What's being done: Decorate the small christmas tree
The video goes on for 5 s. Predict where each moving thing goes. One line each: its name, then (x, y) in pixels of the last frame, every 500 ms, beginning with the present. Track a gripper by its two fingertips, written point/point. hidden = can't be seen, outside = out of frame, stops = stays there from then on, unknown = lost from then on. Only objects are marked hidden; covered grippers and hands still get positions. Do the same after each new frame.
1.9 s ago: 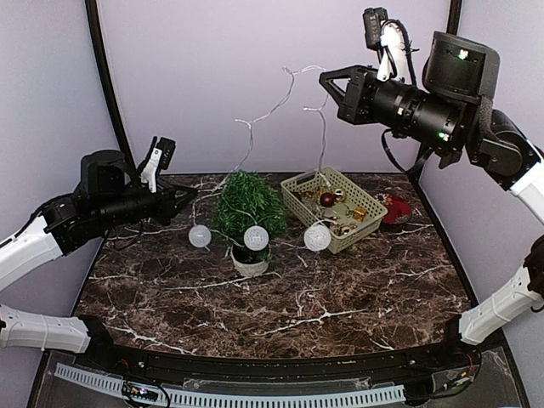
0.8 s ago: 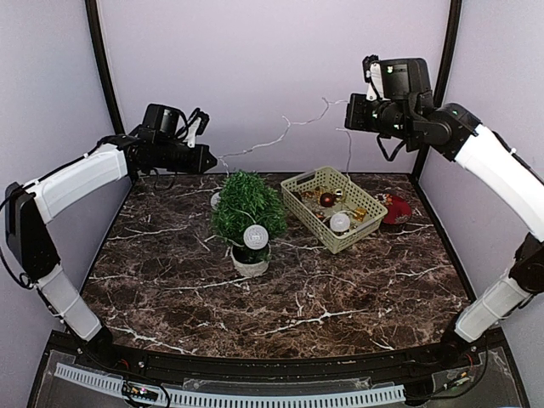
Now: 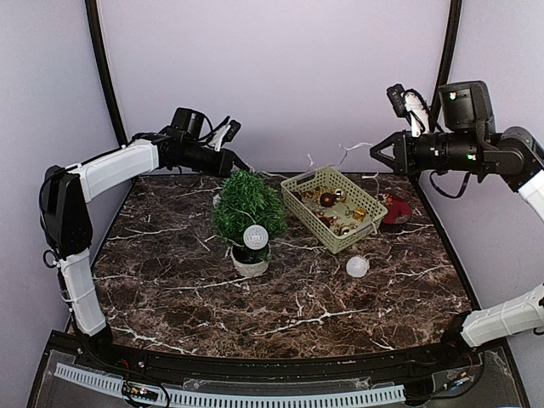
string lights with white balls: (289, 211) (277, 231) (265, 250) (257, 241) (257, 240) (248, 241) (235, 235) (229, 229) stops
robot's left gripper: (244, 171)/(248, 172) (211, 141)/(232, 145) (203, 169)/(220, 184) (243, 241)/(257, 263) (274, 247)/(290, 268) (256, 244)/(256, 244) (195, 226)/(196, 225) (187, 216)/(188, 216) (187, 220)/(188, 220) (189, 221)/(189, 221) (179, 218)/(179, 218)
robot's right gripper: (371, 152)/(371, 152) (350, 191)/(350, 191) (295, 232)/(295, 232) (272, 210)/(272, 210) (268, 201)/(268, 201) (271, 202)/(271, 202) (255, 215)/(270, 214) (258, 285)/(276, 272) (248, 321)/(263, 307) (231, 316)/(241, 307) (270, 308)/(270, 307)

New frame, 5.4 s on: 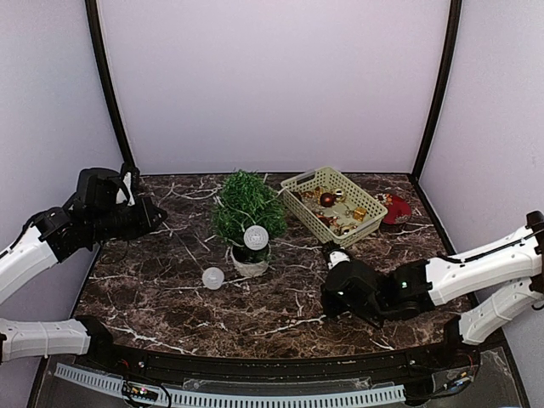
string lights with white balls: (228, 231) (223, 232) (229, 237) (243, 224) (258, 211) (265, 206) (261, 203) (262, 202) (249, 198) (236, 182) (249, 174)
robot's left gripper: (166, 215)/(166, 215) (157, 217)/(158, 217) (166, 235)/(167, 235) (180, 241)/(180, 241) (154, 214)/(179, 213) (205, 210)/(219, 225) (239, 218)/(252, 233) (257, 231)/(263, 240) (224, 216)/(225, 216) (168, 170)/(168, 169) (194, 135)/(195, 135)
robot's right gripper: (323, 287)/(323, 287) (349, 271)/(349, 271) (323, 285)/(323, 284) (282, 182)/(282, 181) (262, 102)/(262, 102) (263, 95)/(264, 95) (259, 82)/(260, 82) (259, 79)/(259, 79) (270, 71)/(270, 71) (288, 76)/(288, 76) (324, 99)/(324, 99)

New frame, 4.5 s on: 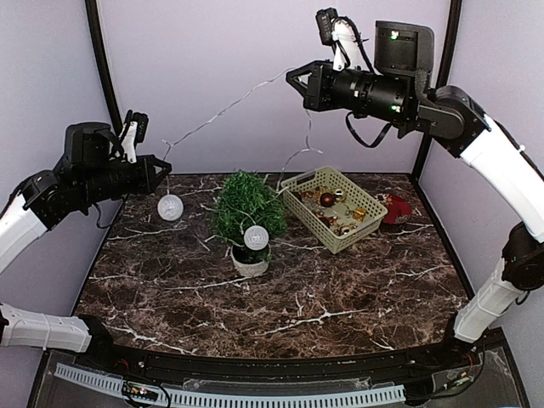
string lights with white balls: (235, 180) (250, 173) (275, 170) (280, 184) (281, 199) (275, 214) (270, 228) (265, 234) (261, 235) (258, 234) (257, 232)
robot's left gripper: (168, 167)/(169, 167) (198, 133)/(199, 133) (251, 113)/(252, 113) (294, 129)/(295, 129) (332, 153)/(333, 153) (322, 203)/(323, 204) (287, 211)/(288, 211) (273, 227)/(273, 228) (238, 215)/(250, 232) (209, 208)/(219, 230) (238, 208)/(248, 228)
robot's right gripper: (289, 76)/(289, 76) (328, 100)/(328, 100) (371, 109)/(372, 109) (361, 157)/(361, 157) (360, 173)/(360, 173) (340, 187)/(340, 187) (301, 219)/(301, 219) (287, 230)/(287, 229) (266, 230)/(266, 230) (237, 203)/(238, 202) (226, 197)/(226, 197)

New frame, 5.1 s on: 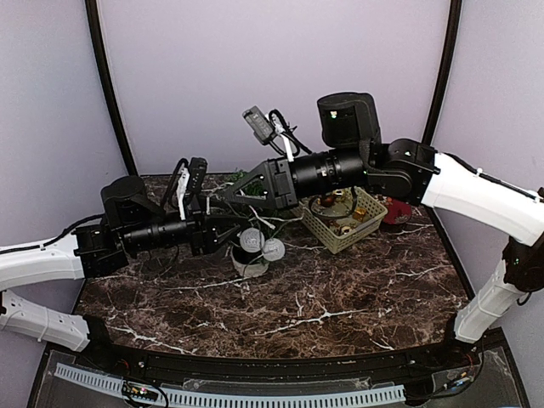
robot's left gripper: (239, 210)/(247, 222) (222, 222)/(223, 223) (230, 226)/(238, 241) (237, 206)/(243, 216) (224, 207)/(224, 207) (196, 226)/(196, 226) (202, 234)/(202, 234) (207, 242)/(208, 242) (205, 209)/(206, 209) (210, 194)/(211, 194) (216, 177)/(217, 178)
robot's right gripper: (226, 197)/(226, 197) (227, 214)/(227, 214) (227, 214)/(227, 214) (226, 214)/(227, 214) (233, 214)/(233, 214) (224, 213)/(224, 213) (221, 221)/(221, 221) (228, 235)/(228, 235) (225, 210)/(225, 210) (235, 194)/(235, 194) (239, 178)/(240, 178)

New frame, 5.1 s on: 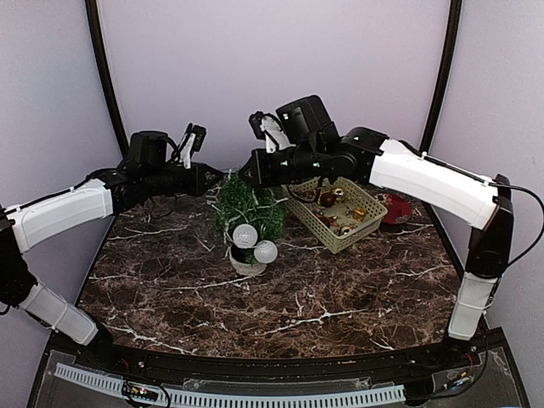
string lights with white balls: (252, 227) (251, 227) (250, 230) (246, 234) stops
pale green ornament basket: (333, 208) (333, 208) (333, 208) (333, 208) (333, 208) (333, 208) (333, 208) (333, 208) (333, 208) (339, 216) (354, 235)
robot's left gripper: (219, 176)/(219, 176) (229, 176)/(230, 176) (230, 184)/(230, 184) (197, 179)/(214, 180) (187, 173)/(210, 174) (192, 198)/(210, 198) (179, 202)/(198, 202) (157, 189)/(183, 188) (143, 192)/(171, 198) stops
robot's right gripper: (241, 175)/(241, 175) (252, 175)/(252, 175) (255, 186)/(255, 186) (263, 159)/(275, 161) (253, 181)/(273, 180) (254, 205)/(259, 204) (263, 211)/(264, 211) (303, 158)/(320, 160) (339, 190)/(353, 192) (343, 230)/(356, 231) (336, 254)/(350, 255)

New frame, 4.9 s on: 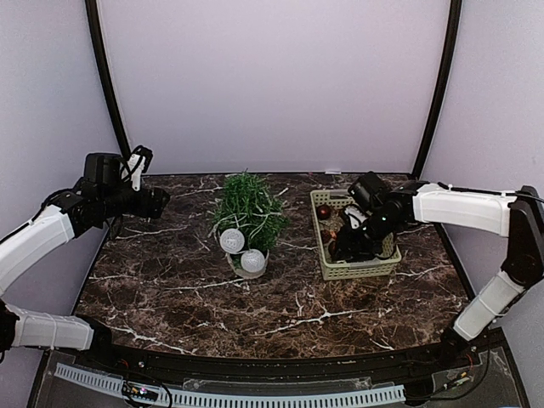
gold gift box ornament: hidden (375, 247) (375, 247) (374, 247) (374, 247) (370, 233) (351, 202) (289, 174) (264, 188) (264, 195) (263, 203)
robot's left gripper: (141, 189)/(169, 197) (138, 186)/(166, 193) (139, 186)/(166, 193) (141, 188)/(168, 195) (141, 190)/(168, 197) (140, 190)/(168, 197) (140, 190)/(168, 196) (141, 189)/(168, 196) (140, 189)/(167, 196) (159, 189)/(181, 198) (202, 192)/(219, 202)
robot's right gripper: (334, 258)/(348, 259) (360, 233)/(371, 233) (371, 238)/(379, 236) (370, 242)/(380, 240) (369, 242)/(371, 241) (376, 230)/(376, 230) (356, 197)/(356, 197) (293, 164)/(293, 164) (268, 180)/(268, 180) (273, 188)/(273, 188) (269, 197)/(269, 197)

